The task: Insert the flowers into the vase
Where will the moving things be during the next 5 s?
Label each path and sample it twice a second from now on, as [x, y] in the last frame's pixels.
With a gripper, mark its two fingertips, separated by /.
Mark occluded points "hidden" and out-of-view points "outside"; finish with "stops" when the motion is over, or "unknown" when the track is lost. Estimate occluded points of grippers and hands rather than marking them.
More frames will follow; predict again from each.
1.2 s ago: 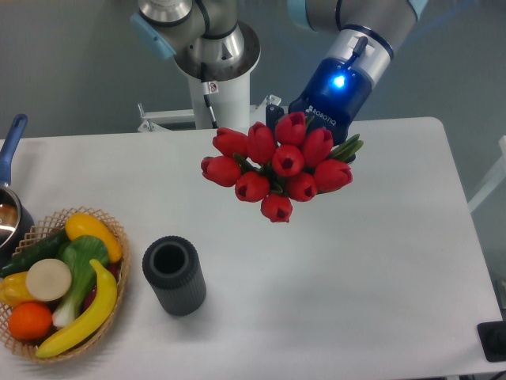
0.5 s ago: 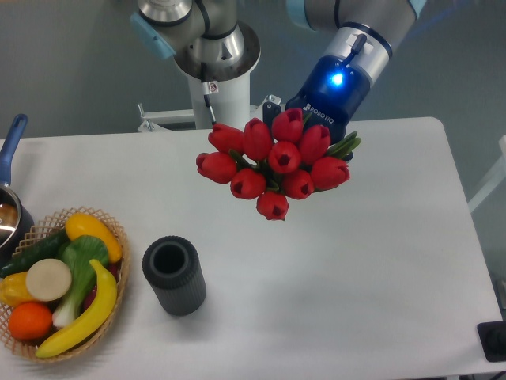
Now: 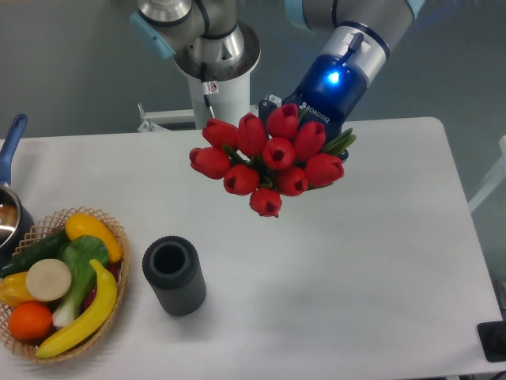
red tulip bouquet: [269, 161] [232, 150] [155, 176] [138, 184] [139, 189] [141, 194] [143, 204] [148, 216] [155, 225] [161, 231] [165, 237]
gripper: [270, 195]/[256, 186] [238, 192]/[225, 182] [161, 226]/[153, 214] [147, 234]/[140, 222] [145, 233]/[138, 220] [145, 235]/[138, 222] [146, 242]/[140, 229] [149, 247]/[143, 235] [156, 254]/[149, 242] [162, 259]/[155, 248] [166, 264]/[160, 252]

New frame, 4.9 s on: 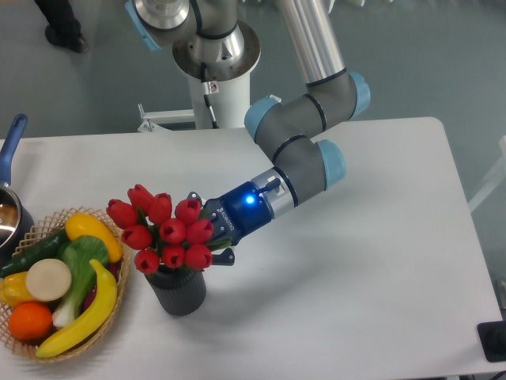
red tulip bouquet: [165, 237] [167, 240] [167, 241] [166, 243] [168, 243] [179, 238] [184, 236] [176, 239] [160, 237] [153, 232] [153, 226]
gripper: [165, 263]/[158, 251] [168, 266]/[161, 255] [167, 265]/[161, 254] [168, 267]/[161, 255] [167, 267]/[160, 254] [170, 270]/[159, 251] [172, 272]/[158, 248] [179, 276]/[157, 237] [176, 269]/[151, 224] [183, 262]/[157, 221] [200, 247]/[172, 211]

